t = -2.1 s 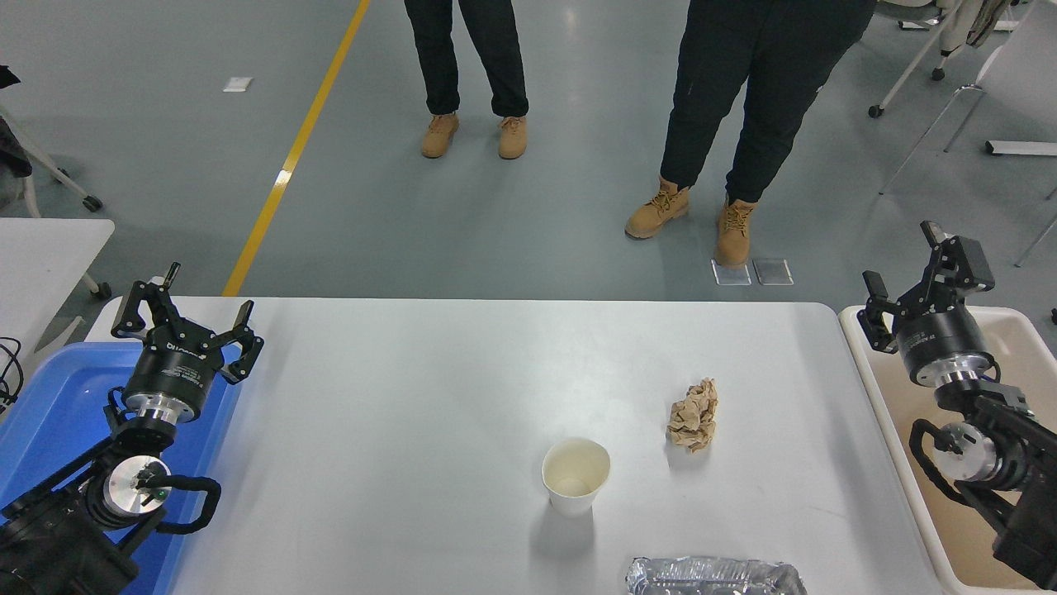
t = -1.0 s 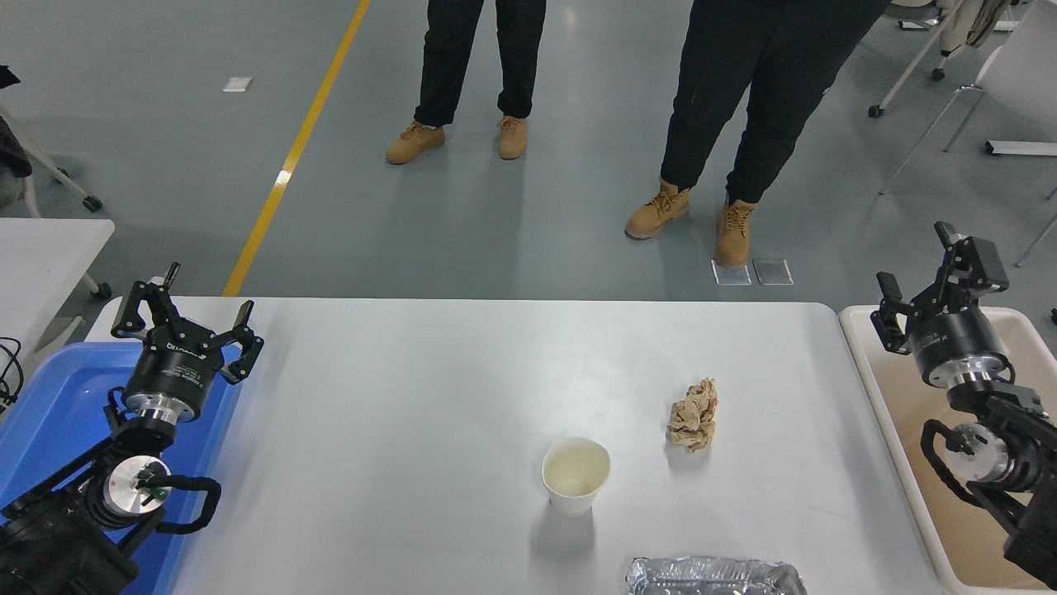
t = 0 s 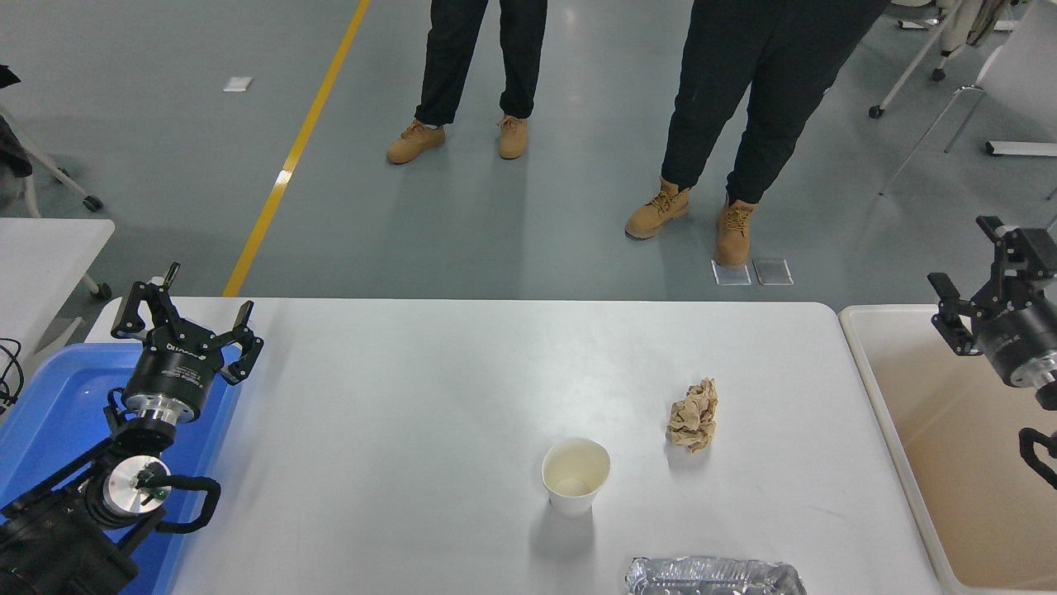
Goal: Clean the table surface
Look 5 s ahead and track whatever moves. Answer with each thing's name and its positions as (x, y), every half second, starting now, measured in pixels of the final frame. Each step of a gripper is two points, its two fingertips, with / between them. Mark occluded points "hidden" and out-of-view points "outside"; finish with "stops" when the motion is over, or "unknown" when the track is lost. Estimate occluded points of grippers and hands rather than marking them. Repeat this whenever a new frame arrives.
robot's right gripper: (987, 215)/(940, 267) (964, 193)/(944, 250) (854, 207)/(875, 245) (779, 263)/(816, 282) (693, 276)/(737, 273) (636, 318)/(682, 293) (598, 346)/(645, 324) (645, 387)/(696, 367) (646, 392)/(696, 375) (586, 432)/(632, 402) (557, 453)/(602, 416)

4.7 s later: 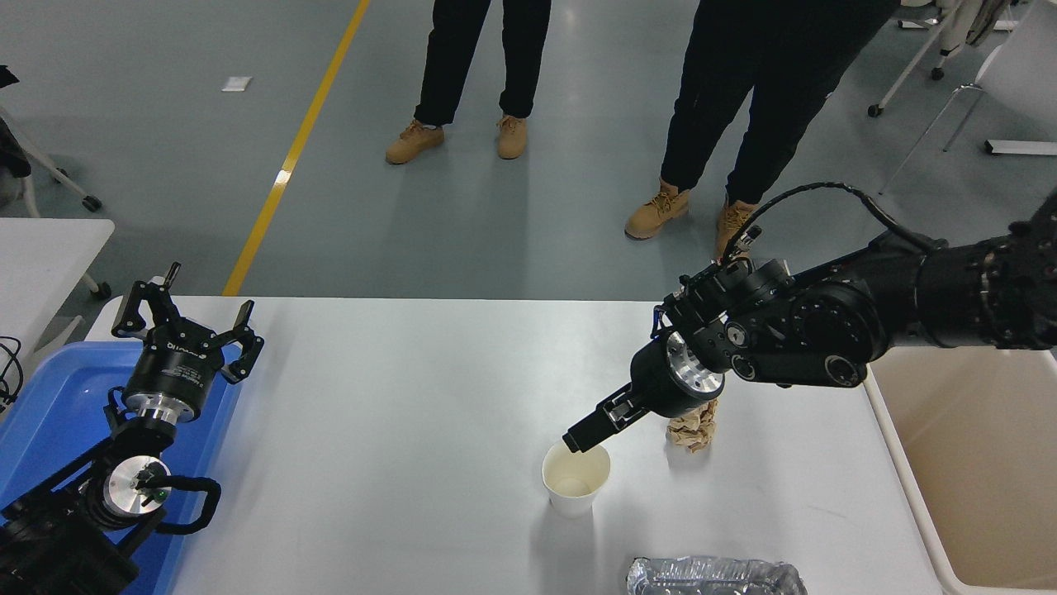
white paper cup: (575, 474) (575, 474) (575, 474) (575, 474) (575, 474) (578, 476) (574, 462) (582, 424) (614, 354) (654, 285) (770, 249)
robot's right gripper: (567, 448)/(613, 415) (558, 450)/(602, 413) (570, 459)/(610, 427) (575, 473)/(611, 443) (582, 474)/(600, 457) (588, 470)/(592, 467) (589, 468)/(589, 468) (592, 420)/(592, 420) (638, 347)/(638, 347) (675, 285)/(675, 285) (783, 255)/(783, 255)

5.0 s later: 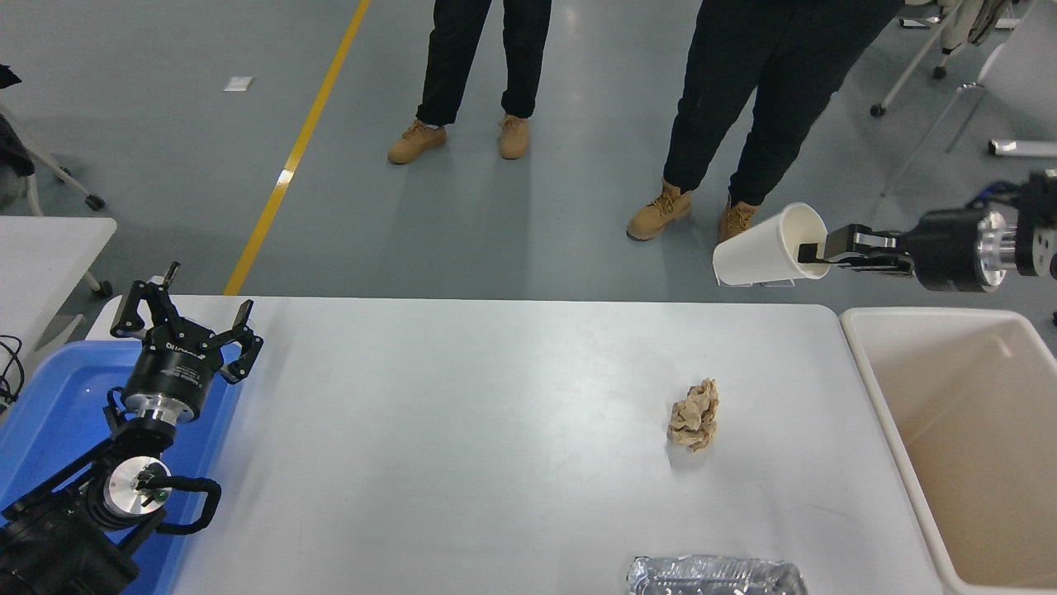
white paper cup: (773, 248) (929, 216) (1034, 242) (1055, 310) (1051, 370) (1042, 388) (1027, 407) (1010, 422) (943, 483) hidden hidden
robot's right gripper: (787, 255)/(787, 255) (955, 228)/(955, 228) outside outside outside outside outside (1033, 432)/(1040, 436) (1021, 427)/(1051, 447) (1021, 396)/outside outside

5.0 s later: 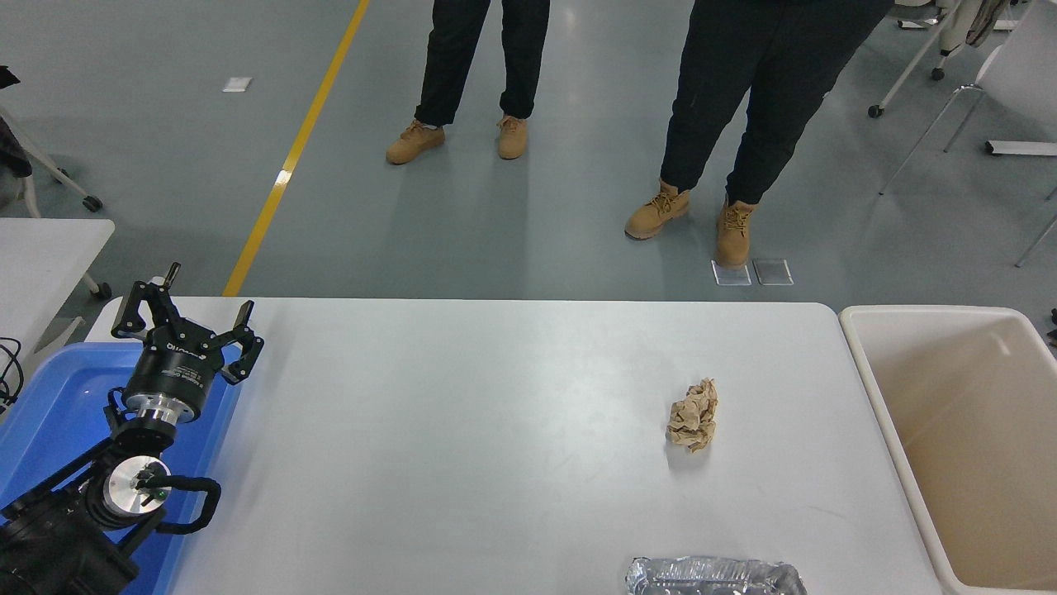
robot's right gripper: outside outside outside outside/(1002, 156) (1005, 108)/(929, 166) (971, 178)/(897, 225) (929, 252)/(866, 295) (923, 260)/(861, 304) (942, 250)/(879, 294) (951, 194)/(916, 255) (937, 228)/(959, 280)

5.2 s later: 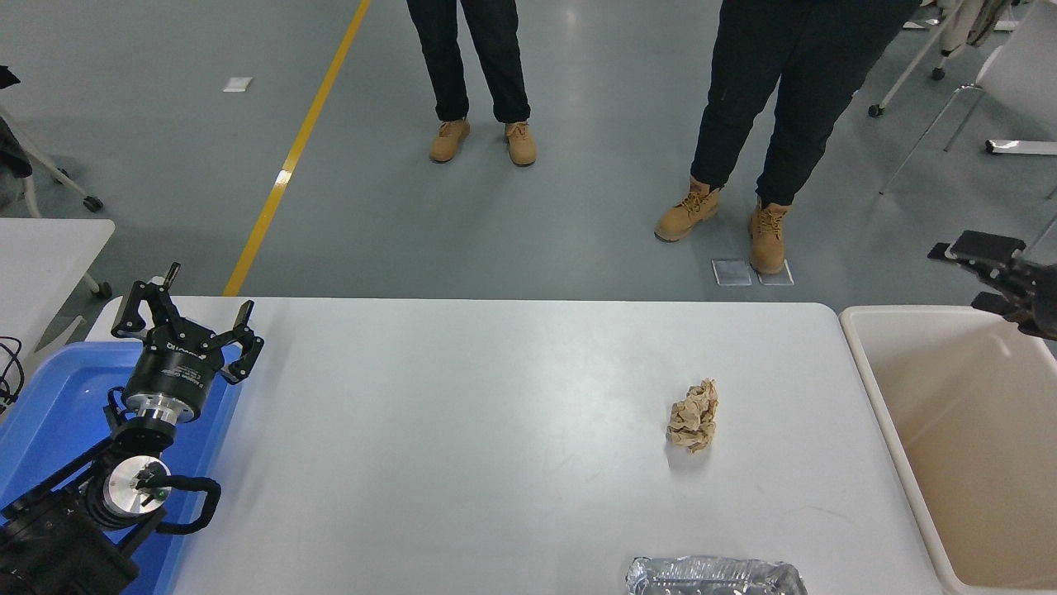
robot's right gripper: (932, 245)/(968, 290) (884, 321)/(938, 343) (918, 419)/(984, 423) (967, 528)/(1039, 528) (929, 593)/outside (848, 585)/outside outside outside outside outside outside

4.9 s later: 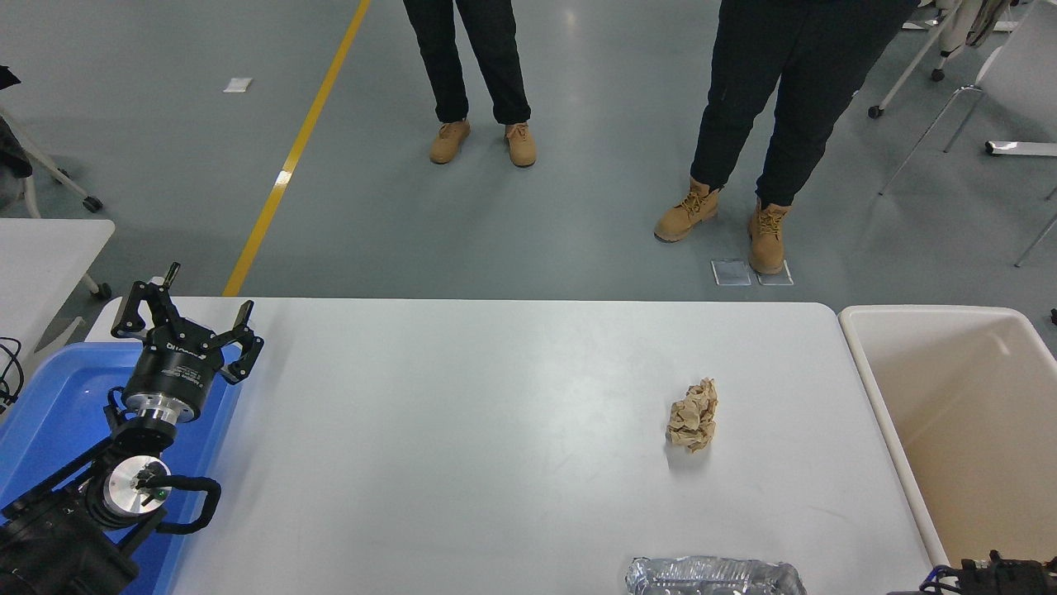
aluminium foil tray: (717, 585) (717, 585) (739, 588) (760, 582) (789, 564) (842, 498) (860, 450) (859, 373) (886, 313) (961, 295) (1021, 293)
robot's right gripper: outside outside outside outside (841, 583)/(841, 583) (885, 515)/(885, 515) (922, 474)/(922, 474) (896, 403)/(896, 403) (926, 341)/(926, 341) (1012, 344)/(1012, 344) outside

